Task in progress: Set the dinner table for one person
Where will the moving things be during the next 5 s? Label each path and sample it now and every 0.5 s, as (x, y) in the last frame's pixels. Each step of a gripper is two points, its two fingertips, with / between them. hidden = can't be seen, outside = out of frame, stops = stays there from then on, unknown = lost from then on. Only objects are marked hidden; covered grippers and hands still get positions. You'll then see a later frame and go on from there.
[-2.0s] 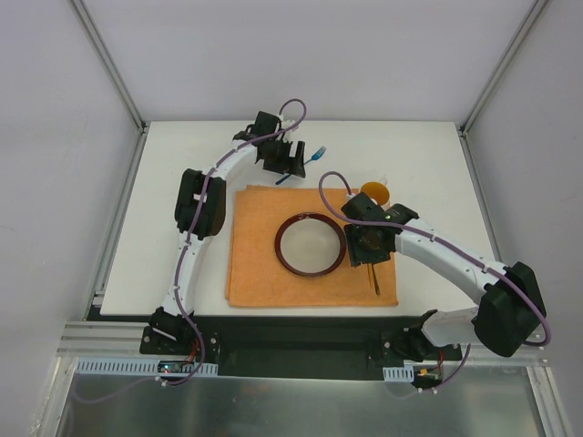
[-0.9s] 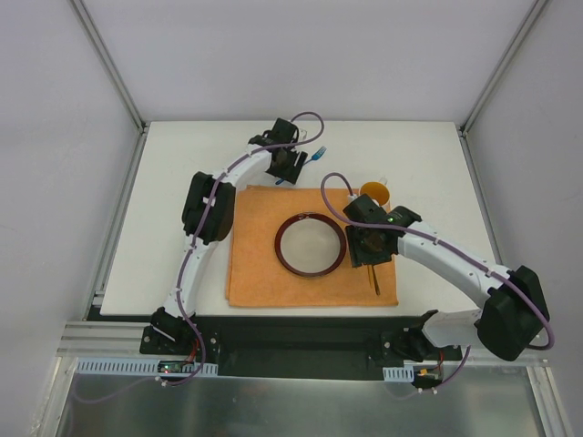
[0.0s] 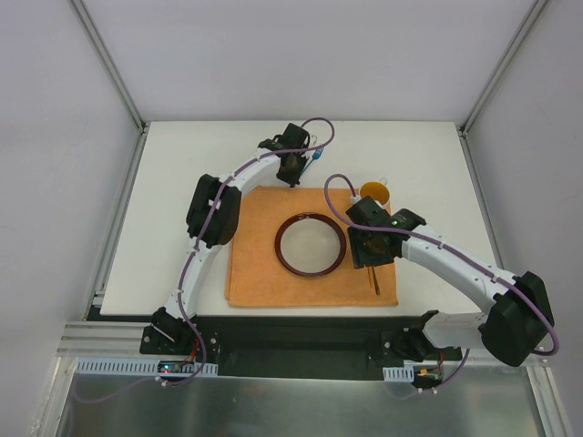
robot's left gripper: (293, 185)/(294, 185) (291, 174)/(292, 174) (283, 166)/(298, 173) (263, 177)/(292, 186) (198, 179)/(233, 173) (193, 220)/(226, 210) (198, 229)/(230, 220) (203, 228)/(236, 221) (204, 228)/(237, 222) (205, 227)/(238, 222) (208, 223)/(241, 219)
robot's right gripper: (358, 266)/(374, 263) (359, 264)/(375, 262) (357, 264)/(373, 262) (316, 217)/(327, 215) (301, 163)/(314, 164) (295, 168)/(305, 171) (290, 157)/(300, 161) (303, 145)/(312, 151) (305, 150)/(314, 155) (308, 150)/(317, 156) (307, 145)/(315, 151)

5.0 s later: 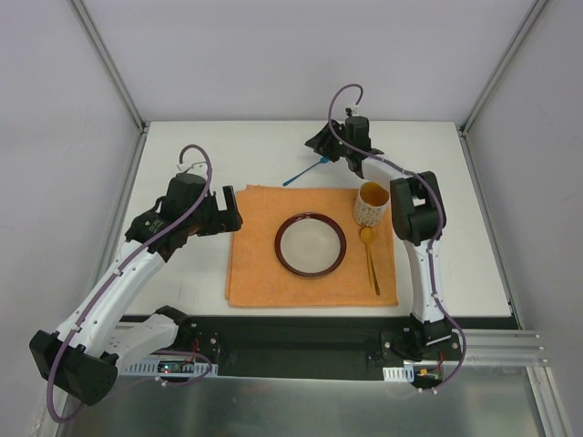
robot's left gripper: (208, 223)/(241, 219) (211, 221)/(244, 219) (213, 219)/(246, 217) (212, 218)/(245, 216) (213, 219)/(246, 217) (214, 220)/(247, 218) (214, 220)/(247, 218) (213, 219)/(246, 217) (213, 219)/(245, 217) (234, 208)/(266, 206) (277, 168)/(301, 167)
robot's right gripper: (307, 144)/(315, 149) (302, 168)/(311, 173) (305, 163)/(313, 168) (304, 158)/(313, 163) (307, 163)/(316, 169) (310, 162)/(319, 167) (309, 160)/(317, 166) (311, 161)/(313, 163) (311, 162)/(311, 162) (316, 173)/(316, 173) (321, 156)/(321, 156)

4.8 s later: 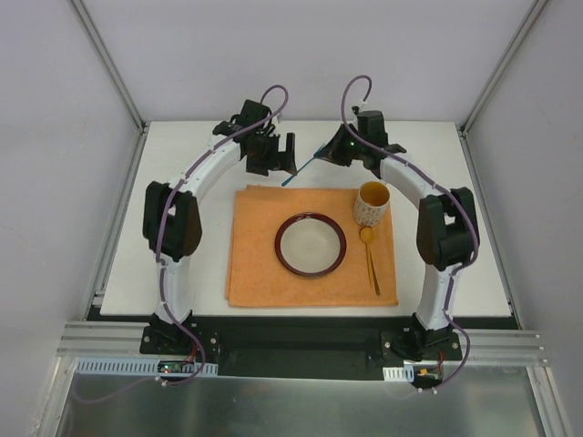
robot's left gripper: (268, 173)/(295, 172) (278, 172)/(301, 170) (284, 179)/(306, 179) (286, 183)/(310, 181) (287, 183)/(312, 181) (321, 188)/(339, 182) (297, 180)/(308, 162) (268, 183)/(283, 163) (271, 168)/(292, 156) (278, 157)/(305, 167) (269, 154)/(289, 173)
robot's right gripper: (317, 156)/(317, 156) (333, 178)/(333, 178) (334, 191)/(334, 191) (334, 209)/(334, 209) (337, 224)/(337, 225) (334, 226)/(334, 226) (334, 231)/(334, 231) (332, 234)/(333, 234) (333, 238)/(334, 238) (334, 247)/(334, 247) (332, 254)/(333, 254)

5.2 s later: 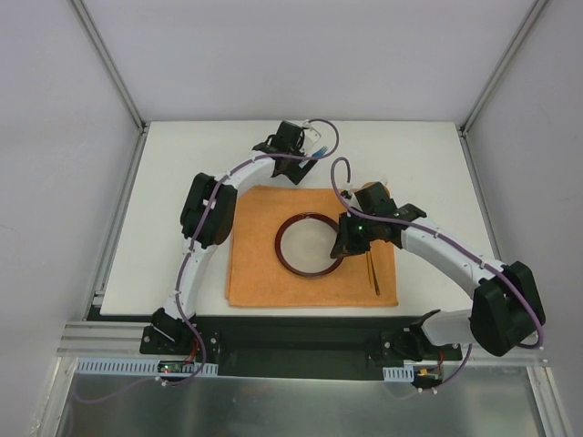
robot's left gripper: (278, 158)/(298, 176) (284, 159)/(302, 180) (272, 158)/(290, 174) (283, 168)/(284, 169) (286, 174)/(287, 174) (284, 179)/(284, 179) (279, 181)/(279, 181) (292, 147)/(311, 164) (295, 166)/(313, 180) (299, 168)/(306, 172) (289, 162)/(309, 176)

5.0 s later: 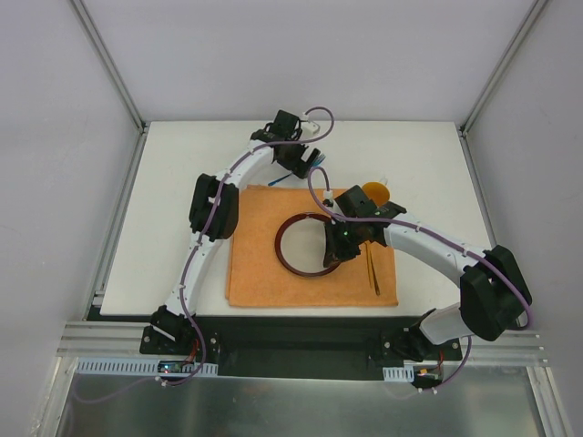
blue fork: (300, 169) (300, 169) (300, 169) (306, 174) (309, 171) (309, 169) (308, 147) (290, 159) (264, 196) (251, 223) (250, 236)
robot's left gripper: (287, 162)/(308, 176) (290, 160)/(309, 179) (291, 168)/(309, 186) (292, 172)/(307, 185) (299, 178)/(300, 178) (300, 177)/(300, 178) (302, 156)/(303, 156) (299, 145)/(299, 145) (267, 189)/(268, 190) (249, 227)/(250, 227) (248, 246)/(249, 246)
robot's right gripper: (324, 265)/(325, 265) (324, 264)/(325, 264) (325, 263)/(325, 263) (326, 264)/(326, 263) (326, 264)/(326, 264) (326, 264)/(326, 264) (324, 260)/(324, 260) (323, 256)/(324, 256) (318, 249)/(318, 249) (310, 238)/(311, 238) (312, 234)/(312, 234)

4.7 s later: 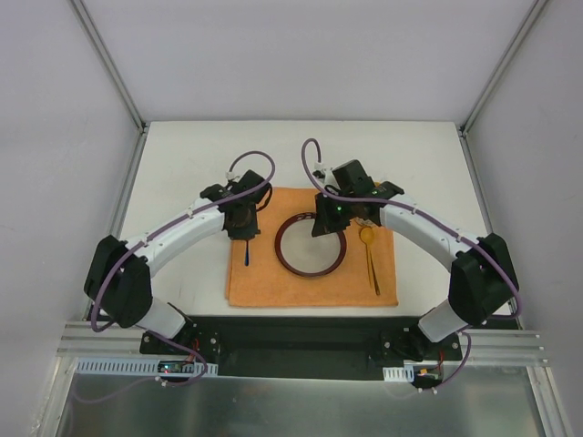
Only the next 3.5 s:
blue fork: (248, 232) (252, 239) (255, 243) stops
robot's left gripper: (246, 237)/(247, 237) (250, 246)/(251, 246) (254, 249)/(255, 249) (240, 243)/(272, 244) (207, 201)/(242, 194) (183, 223)/(217, 209) (179, 221)/(213, 206) (181, 202)/(217, 190)
robot's right gripper: (313, 234)/(313, 234) (311, 234)/(312, 234) (313, 234)/(313, 234) (311, 233)/(312, 233) (316, 217)/(317, 217) (381, 200)/(386, 201) (401, 182)/(428, 197) (422, 162)/(444, 184)

